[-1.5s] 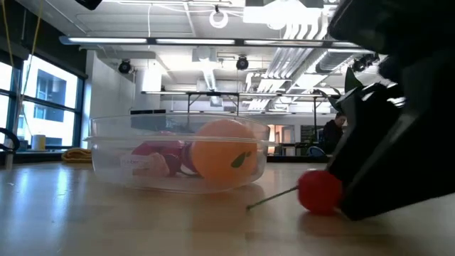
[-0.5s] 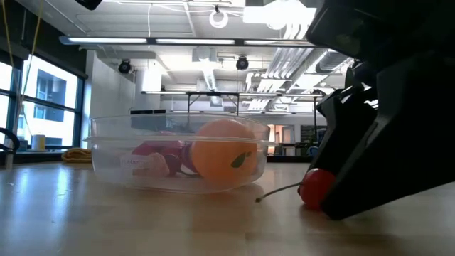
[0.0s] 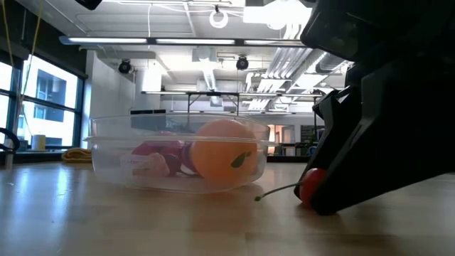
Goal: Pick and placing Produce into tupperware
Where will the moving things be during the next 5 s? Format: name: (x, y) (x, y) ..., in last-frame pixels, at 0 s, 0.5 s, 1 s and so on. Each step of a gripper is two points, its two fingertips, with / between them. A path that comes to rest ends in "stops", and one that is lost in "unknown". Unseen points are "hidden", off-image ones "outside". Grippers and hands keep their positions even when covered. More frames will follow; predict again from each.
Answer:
red cherry with stem: (318, 188) (304, 141) (290, 93) (263, 70) (215, 83) hidden hidden hidden hidden hidden hidden
robot's right gripper: (308, 211)/(298, 202) (310, 212)/(299, 203) (309, 140)/(296, 136) (245, 77)/(243, 75) (213, 97)/(213, 96) (230, 141)/(230, 136) (231, 141)/(230, 137) (234, 143)/(233, 138) (235, 144)/(234, 139) (236, 144)/(235, 140) (231, 137)/(231, 130)

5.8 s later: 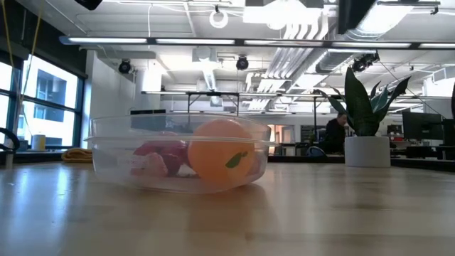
robot's right gripper: (349, 35)/(342, 39) outside outside outside outside outside outside outside outside outside outside

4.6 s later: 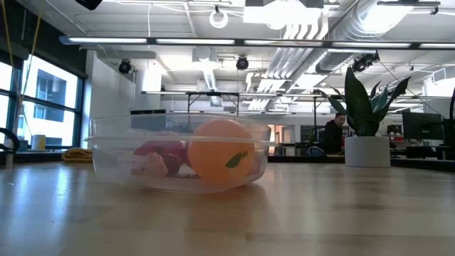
red apple: hidden hidden hidden hidden hidden (405, 59) (280, 52) (221, 90) (233, 107) (239, 121) (242, 131)
robot's right gripper: outside outside outside outside outside (395, 58)/(403, 81) (265, 59)/(272, 79) (215, 105)/(225, 115) (230, 130)/(238, 134) (235, 139)/(242, 140) (233, 138)/(241, 139)

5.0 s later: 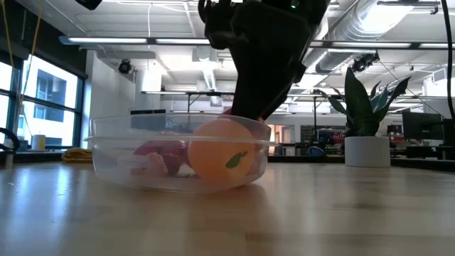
red apple: (242, 131) (241, 139) (240, 144) stops
orange with green leaf: (221, 151) (202, 150) (191, 149) stops
robot's right gripper: (233, 138)/(241, 139) (230, 104)/(240, 107) (290, 65)/(300, 64) (380, 47)/(396, 48) (425, 74)/(445, 74) outside outside outside/(443, 101) outside outside outside

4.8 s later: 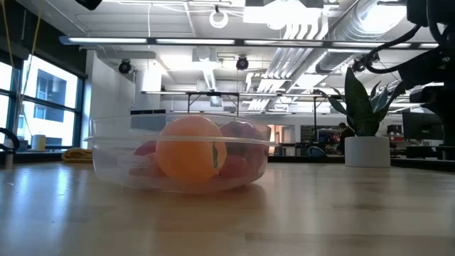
green bell pepper: hidden hidden hidden hidden hidden hidden hidden (367, 103) (267, 78) (197, 78) (169, 104)
robot's right gripper: outside outside outside outside outside outside outside (373, 85)/(353, 90) (274, 88)/(259, 89) (206, 93)/(192, 95) (178, 108)/(164, 108)

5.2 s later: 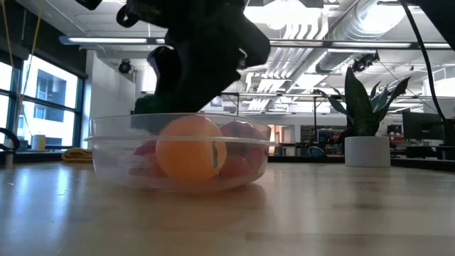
green bell pepper: (162, 117) (158, 119) (159, 129) (138, 149) (133, 153) stops
robot's right gripper: (174, 125)/(159, 123) (170, 131)/(154, 128) (180, 141)/(161, 137) (175, 142)/(154, 136) (192, 113)/(173, 113) (291, 37)/(273, 57) (428, 18)/(401, 41) outside outside outside outside

